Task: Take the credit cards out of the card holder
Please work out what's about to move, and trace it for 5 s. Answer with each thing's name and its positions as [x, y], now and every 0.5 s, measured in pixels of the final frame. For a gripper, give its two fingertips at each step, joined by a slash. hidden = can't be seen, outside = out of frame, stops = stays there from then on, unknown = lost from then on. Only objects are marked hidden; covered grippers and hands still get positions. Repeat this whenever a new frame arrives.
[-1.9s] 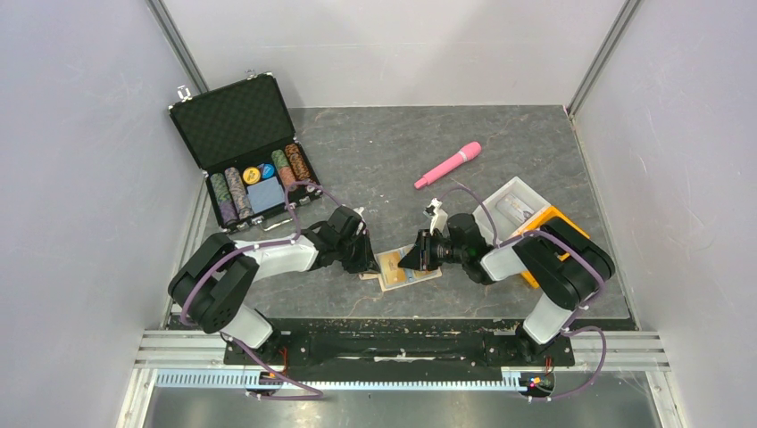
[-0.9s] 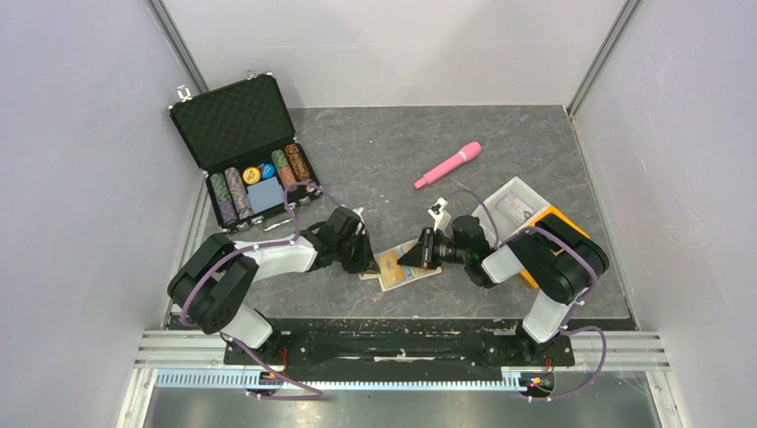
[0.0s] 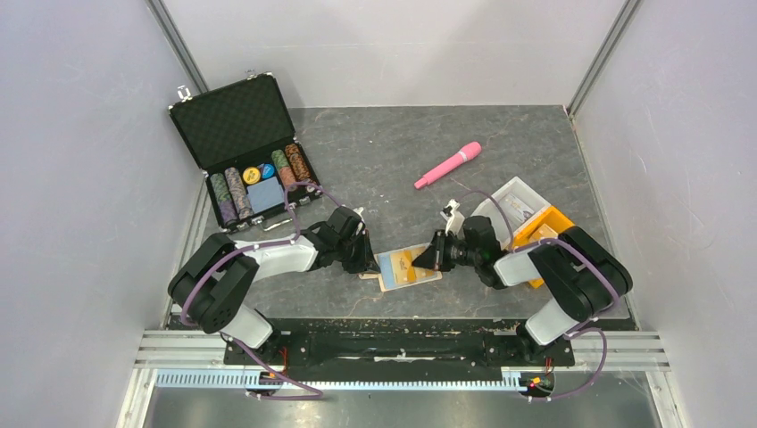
gold credit card: [405, 267] [411, 265] [416, 265] [417, 267] stops
robot's left gripper: [378, 271]/[378, 271] [378, 270]/[381, 270] [373, 271]/[383, 269] [392, 270]/[398, 269] [396, 268]/[411, 266] [401, 266]/[409, 265] [406, 269]/[408, 268] [407, 272]/[408, 272] stops
robot's right gripper: [412, 263]/[412, 263] [419, 261]/[419, 261] [425, 262]/[425, 262] [427, 263]/[427, 263] [425, 264]/[425, 264] [426, 265]/[428, 264] [429, 273]/[434, 272] [428, 277]/[434, 276] [430, 281]/[438, 281] [426, 286]/[433, 286] [425, 289]/[427, 289]

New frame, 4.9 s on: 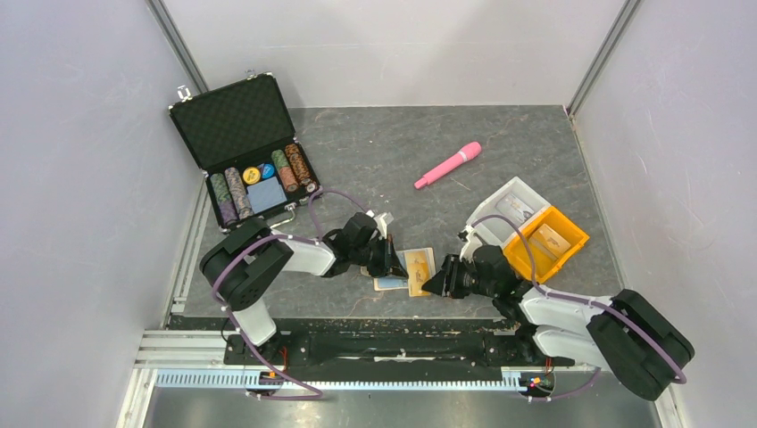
gold credit card: [418, 275] [416, 266] [415, 258] [417, 254] [419, 263] [416, 279] [411, 281] [414, 267] [448, 234] [514, 223] [555, 227]
robot's left gripper: [407, 276]/[407, 276] [404, 274]/[409, 274] [402, 258]/[416, 256] [412, 252]/[412, 252] [414, 260]/[414, 260] [412, 276]/[412, 276] [406, 278]/[406, 278] [399, 268]/[409, 272] [384, 258]/[405, 266] [366, 255]/[391, 265] [366, 261]/[390, 271]
robot's right gripper: [422, 287]/[429, 288] [424, 282]/[424, 282] [421, 268]/[421, 268] [420, 269]/[420, 268] [424, 256]/[433, 247] [425, 270]/[434, 254] [423, 269]/[423, 269] [420, 264]/[420, 264] [455, 228]/[455, 228] [531, 216]/[531, 216] [577, 224]/[577, 224]

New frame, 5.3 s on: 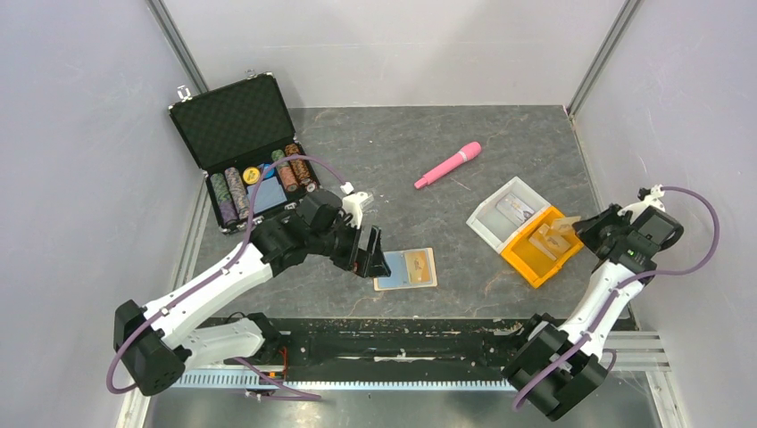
gold credit card: [561, 228] [550, 234] [550, 233] [551, 231] [552, 231] [552, 233] [552, 235] [550, 241] hidden hidden hidden
robot's left gripper: [366, 261]/[389, 272] [362, 260]/[386, 270] [361, 260]/[385, 270] [359, 258]/[384, 268] [359, 257]/[383, 267] [358, 257]/[383, 267] [358, 257]/[382, 266] [357, 257]/[382, 266] [352, 251]/[378, 259] [361, 265]/[386, 266] [383, 264]/[402, 258]
robot's right gripper: [576, 224]/[576, 224] [562, 232]/[562, 232] [561, 231]/[561, 231] [564, 230]/[564, 230] [562, 231]/[562, 231] [566, 234]/[566, 234] [567, 235]/[567, 235] [576, 229]/[579, 233] [560, 212]/[564, 216] [475, 227]/[481, 228] [427, 262]/[432, 261]

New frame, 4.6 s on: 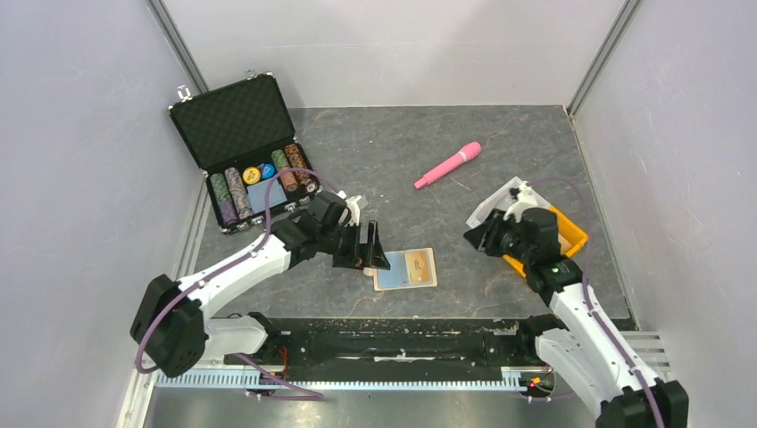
robot's left gripper: [365, 266]/[388, 266] [385, 265]/[403, 258] [389, 265]/[404, 259] [393, 270]/[405, 266] [398, 272]/[409, 268] [404, 271]/[410, 269] [404, 270]/[409, 269] [401, 270]/[406, 269] [402, 269]/[408, 268] [405, 269]/[405, 269] [401, 268]/[402, 268]
robot's right gripper: [465, 234]/[471, 234] [425, 263]/[431, 262] [426, 265]/[431, 264] [428, 267]/[429, 267] stops

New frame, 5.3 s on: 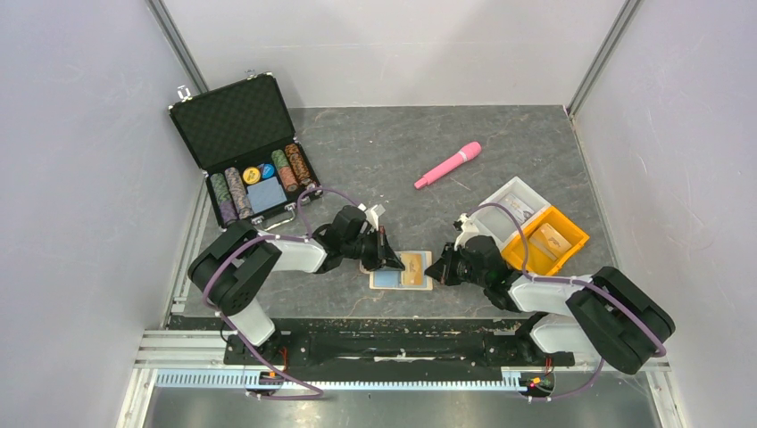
gold credit card: [412, 270] [415, 271] [415, 271] [413, 271] [414, 270] [415, 270] [411, 268] [403, 265] [389, 261] [391, 273] [396, 281]
robot's left gripper: [404, 267]/[404, 267] [397, 268]/[403, 267] [398, 268]/[404, 267] [401, 268]/[406, 267] [403, 269]/[407, 268] [407, 267]/[407, 267] [404, 266]/[404, 266] [396, 263]/[396, 263] [383, 257]/[383, 257] [384, 267]/[384, 267] [391, 277]/[391, 277]
robot's right gripper: [426, 271]/[426, 271] [426, 271]/[428, 271] [422, 270]/[425, 269] [422, 269]/[423, 269] [423, 269]/[423, 269] [423, 270]/[423, 270] [425, 269]/[425, 269] [430, 267]/[430, 267] [428, 255]/[430, 254] [414, 254]/[421, 245] [407, 268]/[409, 259]

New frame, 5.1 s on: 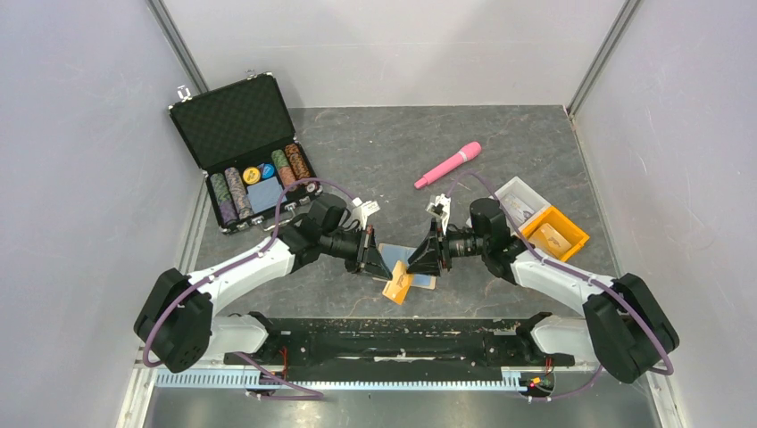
gold credit card: [397, 283] [400, 284] [403, 270] [444, 236] [508, 218] [548, 225] [558, 229] [560, 229] [553, 232] stops
robot's left gripper: [392, 277]/[392, 277] [392, 278]/[392, 278] [382, 269]/[400, 269] [372, 261]/[394, 264] stops
robot's right gripper: [406, 270]/[408, 262] [405, 266]/[405, 266] [412, 256]/[412, 256] [448, 227]/[448, 227] [533, 210]/[533, 210] [565, 226]/[565, 226] [574, 225]/[574, 225] [575, 224]/[575, 224] [568, 230]/[568, 230] [568, 234]/[568, 234] [570, 235]/[570, 235]

